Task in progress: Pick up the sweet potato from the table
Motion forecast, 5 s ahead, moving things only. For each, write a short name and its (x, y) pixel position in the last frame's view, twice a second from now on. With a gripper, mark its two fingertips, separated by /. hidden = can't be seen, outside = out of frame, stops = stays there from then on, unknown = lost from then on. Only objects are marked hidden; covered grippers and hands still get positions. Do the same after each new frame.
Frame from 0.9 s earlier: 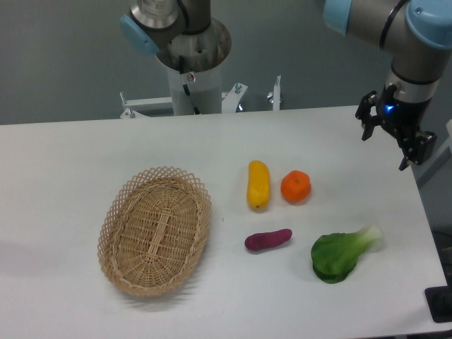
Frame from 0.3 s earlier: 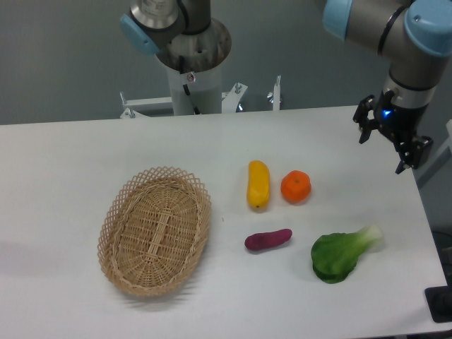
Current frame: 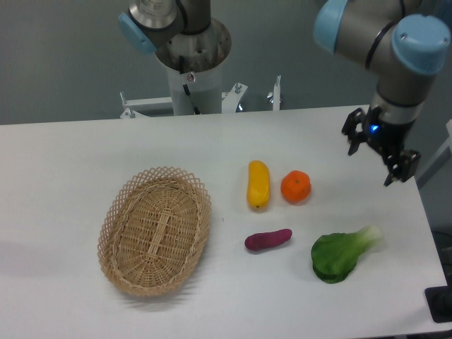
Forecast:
purple sweet potato: (268, 239) (268, 239) (268, 239) (268, 239) (268, 239) (268, 239) (272, 238) (278, 237) (294, 228) (312, 218) (330, 208)
gripper: (388, 180)/(354, 152) (345, 224)/(311, 197) (314, 245)/(285, 218) (292, 251)/(267, 224) (270, 255)/(245, 229) (267, 255)/(245, 230) (265, 249)/(254, 236) (266, 248)/(257, 239) (298, 254)/(285, 246) (322, 231)/(306, 224) (330, 222)/(313, 215)

